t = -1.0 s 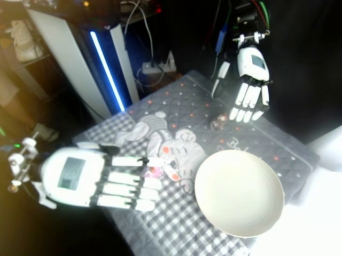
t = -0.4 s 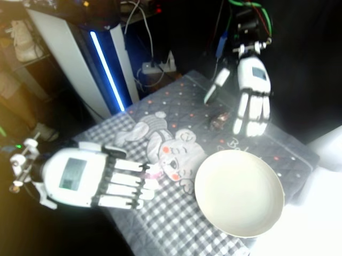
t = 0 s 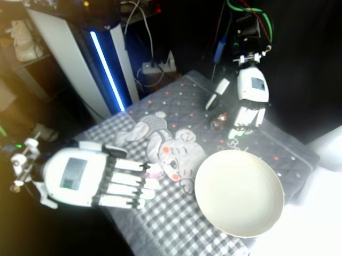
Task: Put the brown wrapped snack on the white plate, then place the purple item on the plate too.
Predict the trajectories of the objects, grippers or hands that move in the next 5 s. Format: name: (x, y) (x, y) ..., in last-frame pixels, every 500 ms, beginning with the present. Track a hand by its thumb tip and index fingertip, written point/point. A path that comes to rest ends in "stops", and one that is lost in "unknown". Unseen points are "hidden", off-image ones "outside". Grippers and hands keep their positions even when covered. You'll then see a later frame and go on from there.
brown wrapped snack: (219, 122) (222, 121) (234, 148) (231, 180) (230, 192) (230, 192) (230, 192) (230, 192) (230, 192) hidden hidden
left robot hand: (127, 154)/(161, 169) (127, 154)/(161, 170) (129, 157)/(162, 172) (131, 156)/(164, 171) (134, 152)/(165, 168) (135, 155)/(171, 168) (140, 167)/(163, 173) (132, 174)/(160, 176) (208, 158)/(231, 160) (233, 162)/(266, 168) (189, 136)/(225, 134)
right robot hand: (207, 109)/(230, 138) (215, 117)/(226, 130) (223, 144)/(245, 159) (217, 118)/(247, 144) (220, 93)/(259, 119) (212, 93)/(248, 121) (208, 96)/(240, 124) (205, 96)/(236, 125) (208, 96)/(241, 123) (207, 97)/(238, 124) (211, 74)/(251, 90)

